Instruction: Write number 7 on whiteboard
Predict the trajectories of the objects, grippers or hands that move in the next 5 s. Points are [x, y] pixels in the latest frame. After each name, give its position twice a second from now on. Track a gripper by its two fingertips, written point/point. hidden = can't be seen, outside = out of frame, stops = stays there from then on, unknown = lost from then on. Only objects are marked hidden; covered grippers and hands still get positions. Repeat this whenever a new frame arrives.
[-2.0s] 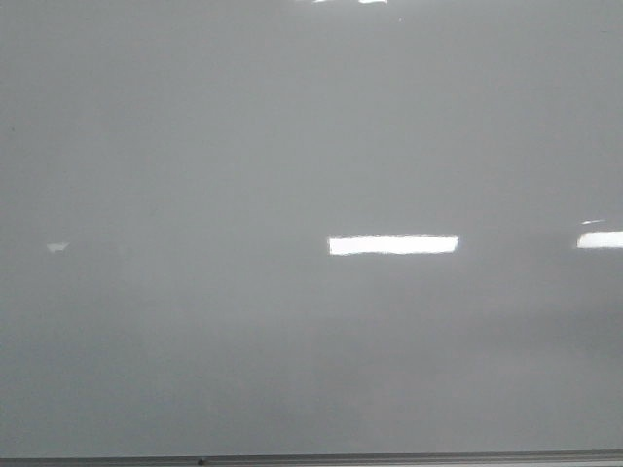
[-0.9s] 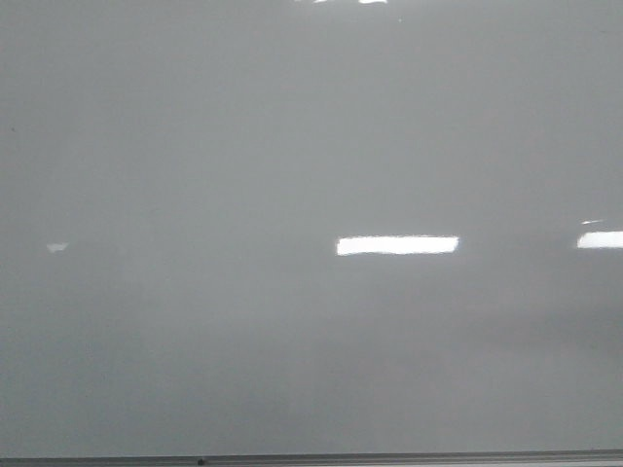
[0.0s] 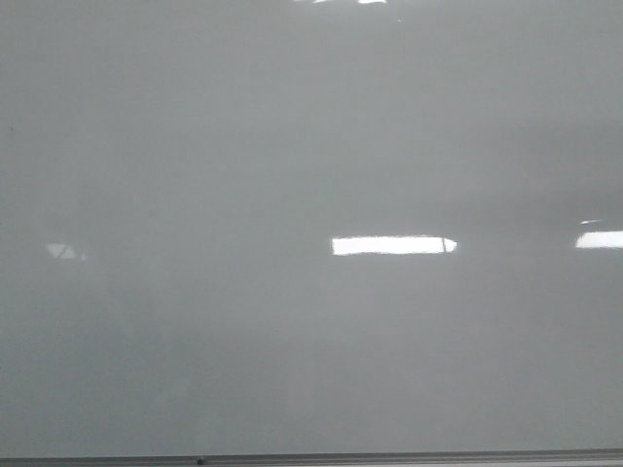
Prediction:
black whiteboard marker with red attachment: hidden hidden hidden hidden hidden hidden hidden [102, 84] [132, 78] [161, 73] [198, 71]
left gripper: outside outside outside outside outside outside outside [118, 153]/[133, 125] [152, 154]/[170, 122] [187, 155]/[206, 119] [207, 156]/[229, 117]

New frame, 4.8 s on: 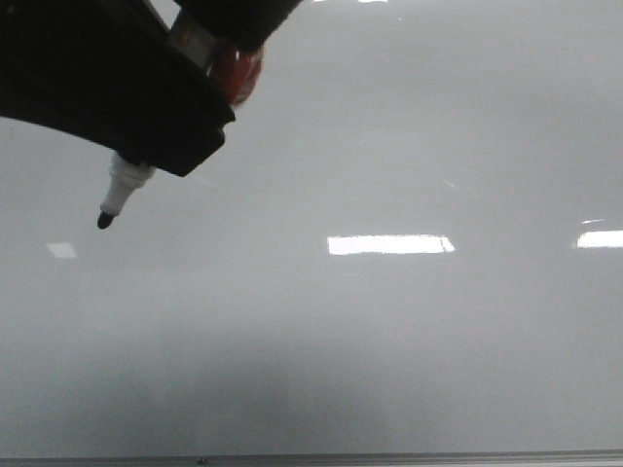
black whiteboard marker with red attachment: [179, 70] [227, 72] [275, 74] [303, 101] [300, 163] [297, 224] [143, 107] [29, 89] [2, 88] [27, 133] hidden
left gripper: [207, 156]/[229, 117] outside outside outside outside outside outside outside outside [19, 243]/[26, 210] outside
right gripper: [248, 44]/[190, 10] [277, 52]/[236, 22] [306, 61]/[282, 34] [321, 93]/[306, 68] [316, 158]/[301, 135] [310, 221]/[294, 199] [182, 103]/[138, 63] [92, 93]/[14, 47] [21, 91]/[0, 44] outside outside

